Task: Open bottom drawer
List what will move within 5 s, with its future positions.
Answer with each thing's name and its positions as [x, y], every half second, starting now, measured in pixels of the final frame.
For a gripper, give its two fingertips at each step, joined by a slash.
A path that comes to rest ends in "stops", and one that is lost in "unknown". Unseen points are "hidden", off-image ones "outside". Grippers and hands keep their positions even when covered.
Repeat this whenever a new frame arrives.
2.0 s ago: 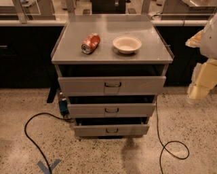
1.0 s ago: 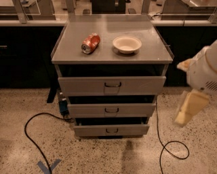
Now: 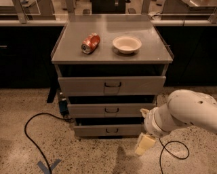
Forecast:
robot gripper with yellow fingers: [137, 155]/[141, 110] [135, 154]/[139, 110] [129, 152]/[135, 111] [122, 147]/[130, 112] [116, 148]/[126, 119] [114, 151]/[124, 124] [112, 153]/[122, 126] [110, 151]/[122, 127] [108, 149]/[121, 127] [109, 149]/[121, 128] [110, 149]/[120, 129]

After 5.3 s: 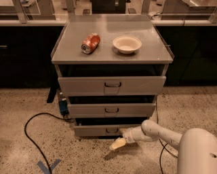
robot gripper with yellow fingers: [111, 149]/[120, 130] [111, 147]/[120, 129] [110, 145]/[120, 127] [110, 144]/[121, 127] [111, 144]/[121, 127] [110, 145]/[119, 128] [109, 145]/[119, 127] [107, 143]/[116, 123] [105, 142]/[114, 121] [106, 140]/[115, 121] [105, 140]/[116, 122]

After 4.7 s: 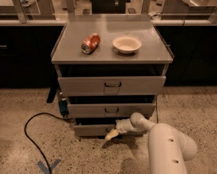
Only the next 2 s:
gray drawer with black handle: [111, 127] [111, 127] [112, 135] [112, 141] [112, 141]
robot gripper with yellow fingers: [106, 139]/[116, 121] [106, 141]/[116, 122] [106, 150]/[114, 130] [106, 158]/[112, 138] [106, 159]/[112, 139]

